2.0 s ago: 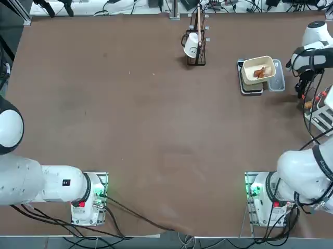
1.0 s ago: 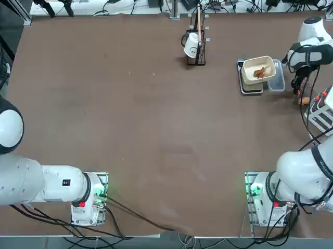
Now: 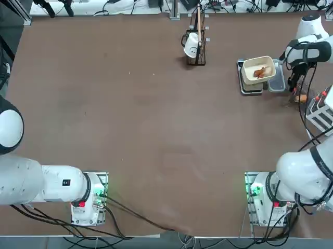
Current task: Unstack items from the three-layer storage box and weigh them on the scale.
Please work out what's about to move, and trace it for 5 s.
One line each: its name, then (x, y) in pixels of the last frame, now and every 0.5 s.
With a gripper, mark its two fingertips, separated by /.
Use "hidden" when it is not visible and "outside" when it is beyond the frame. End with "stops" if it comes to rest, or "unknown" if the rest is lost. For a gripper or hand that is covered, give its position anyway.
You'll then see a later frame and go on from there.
right gripper: (291, 92)/(295, 88) (294, 87)/(299, 82) (297, 86)/(303, 80) (302, 95)/(307, 89) (304, 97)/(308, 91) (304, 100)/(308, 92) (303, 102)/(307, 94) (303, 103)/(306, 95) (304, 103)/(306, 96) (304, 103)/(306, 97) (306, 100)/(307, 96)

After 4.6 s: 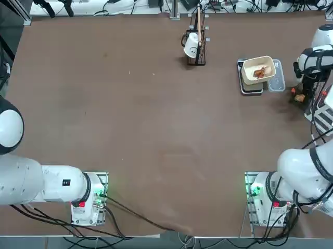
toy chicken drumstick: (300, 98) (302, 94) (303, 89) (298, 78) (283, 68) (268, 66) (261, 65) stops
right gripper: (304, 103)/(306, 98) (306, 100)/(308, 95) (307, 95)/(308, 91) (299, 84)/(302, 81) (281, 72)/(286, 70) (268, 69)/(276, 68) (268, 66)/(280, 64) (282, 72)/(288, 69) (285, 83)/(289, 81) (287, 92)/(289, 91) (290, 96)/(292, 94)

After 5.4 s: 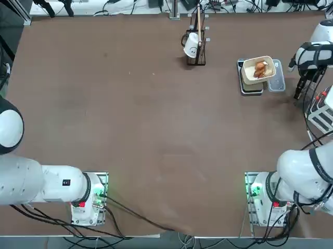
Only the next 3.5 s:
translucent drawer with red knob: (307, 101) (311, 104) (315, 107) (318, 108) stops
right gripper: (296, 99)/(298, 98) (300, 102)/(302, 101) (304, 106)/(306, 104) (306, 108)/(308, 106) (307, 106)/(309, 104) (307, 94)/(310, 92) (302, 75)/(306, 74) (298, 55)/(309, 56)

